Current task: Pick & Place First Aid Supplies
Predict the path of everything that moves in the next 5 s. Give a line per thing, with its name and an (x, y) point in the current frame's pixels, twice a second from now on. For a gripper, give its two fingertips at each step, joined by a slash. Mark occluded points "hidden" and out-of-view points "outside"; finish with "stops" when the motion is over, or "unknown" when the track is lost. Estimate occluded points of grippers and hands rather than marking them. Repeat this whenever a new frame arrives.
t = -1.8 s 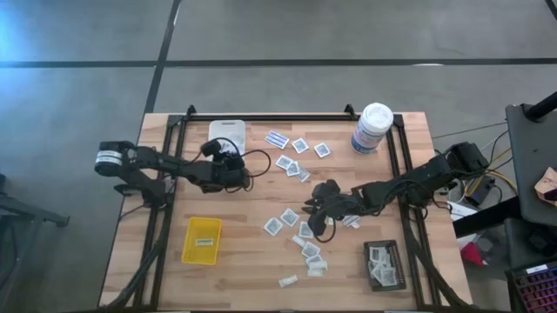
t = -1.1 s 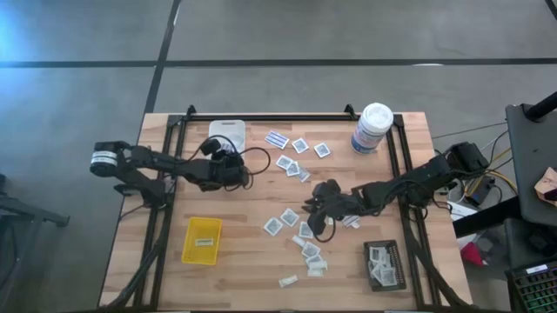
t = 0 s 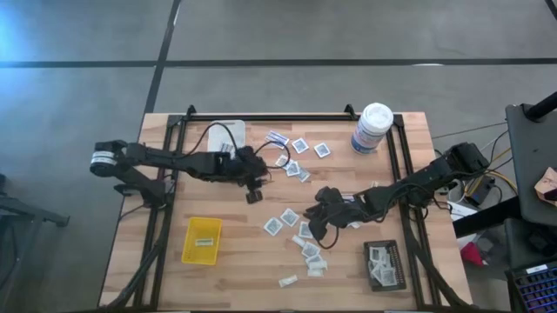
robot's left gripper: (265, 172)/(266, 179) (275, 195)/(275, 202) (275, 202)/(276, 209) (286, 208)/(287, 215) (283, 209)/(284, 215) (279, 209)/(281, 215) (276, 209)/(277, 215) (275, 211)/(277, 217) (272, 212)/(274, 217) (276, 212)/(277, 217) (281, 213)/(281, 214)
robot's right gripper: (304, 214)/(306, 211) (303, 215)/(306, 210) (300, 210)/(303, 205) (300, 208)/(303, 203) (295, 213)/(299, 209) (292, 217)/(296, 213) (291, 221)/(297, 217) stops

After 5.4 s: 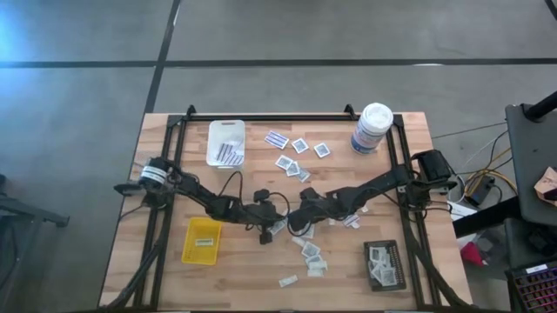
robot's left gripper: (284, 217)/(284, 217) (283, 217)/(283, 217) (282, 217)/(282, 217) (283, 218)/(283, 218) (284, 218)/(284, 218) (285, 216)/(285, 219) (285, 213)/(285, 218) (281, 209)/(282, 214) (282, 206)/(282, 211) (284, 205)/(285, 210) (287, 204)/(287, 209)
robot's right gripper: (295, 221)/(301, 219) (293, 223)/(299, 220) (290, 219)/(295, 217) (289, 215)/(291, 214) (289, 216)/(289, 216) (295, 215)/(295, 215) (317, 216)/(317, 216) (341, 237)/(341, 237) (365, 262)/(365, 262) (384, 265)/(384, 265) (381, 263)/(384, 261)

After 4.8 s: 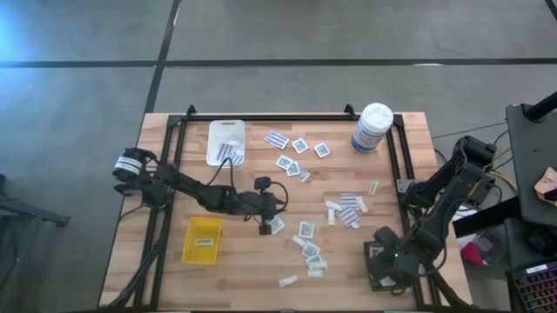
narrow white sachet: (298, 241) (298, 241) (298, 241) (298, 241) (298, 241) (299, 241) (301, 240) (301, 237) (293, 232) (291, 226) (290, 220)
robot's left gripper: (286, 203)/(287, 209) (287, 204)/(287, 209) (287, 211)/(287, 216) (285, 224)/(284, 229) (290, 232)/(289, 235) (295, 236)/(295, 237) (297, 239)/(297, 239) (294, 234)/(294, 234) (282, 230)/(282, 230) (278, 212)/(278, 212) (280, 212)/(280, 212)
robot's right gripper: (382, 264)/(383, 264) (384, 257)/(390, 254) (371, 247)/(376, 245) (342, 246)/(346, 243) (313, 241)/(316, 238) (307, 239)/(308, 238) (307, 238)/(308, 237) (306, 235)/(307, 234) (300, 238)/(301, 237) (295, 217)/(295, 216) (295, 216)/(296, 215)

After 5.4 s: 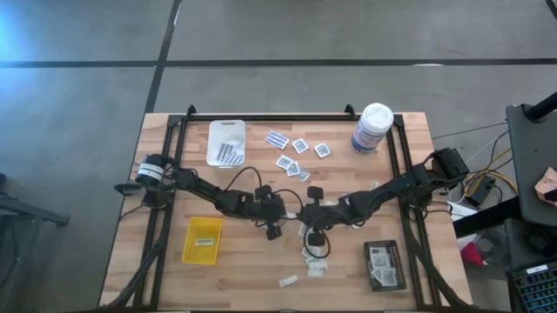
robot's right gripper: (296, 218)/(296, 216) (303, 226)/(302, 220) (295, 226)/(294, 221) (292, 222)/(291, 217) (297, 217)/(296, 213) (291, 218)/(291, 214) (291, 220)/(290, 215) (292, 219)/(292, 219) (293, 223)/(293, 223) (292, 223)/(292, 221) (290, 227)/(289, 221)

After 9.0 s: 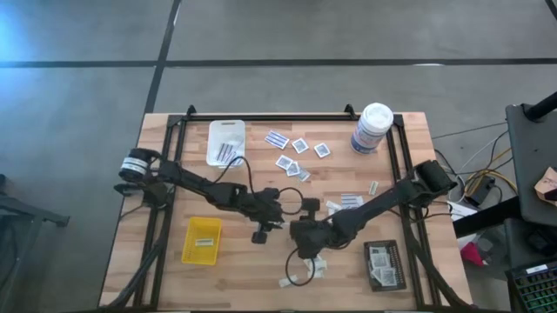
narrow white sachet: (282, 224) hidden hidden hidden hidden hidden hidden hidden hidden hidden (205, 239)
robot's left gripper: (284, 221)/(282, 227) (285, 219)/(284, 224) (284, 222)/(284, 222) (268, 221)/(268, 221) (241, 230)/(241, 230) (214, 228)/(214, 228) (203, 230)/(203, 230) (197, 228)/(197, 228) (199, 229)/(200, 233) (202, 232)/(202, 237) (238, 230)/(237, 235)
robot's right gripper: (294, 224)/(294, 224) (293, 224)/(293, 224) (292, 222)/(293, 221) (301, 218)/(303, 211) (305, 215)/(308, 209) (307, 215)/(309, 209) (306, 215)/(309, 210) (306, 217)/(309, 212) (310, 215)/(312, 212) (314, 215)/(316, 211) (307, 217)/(309, 214)

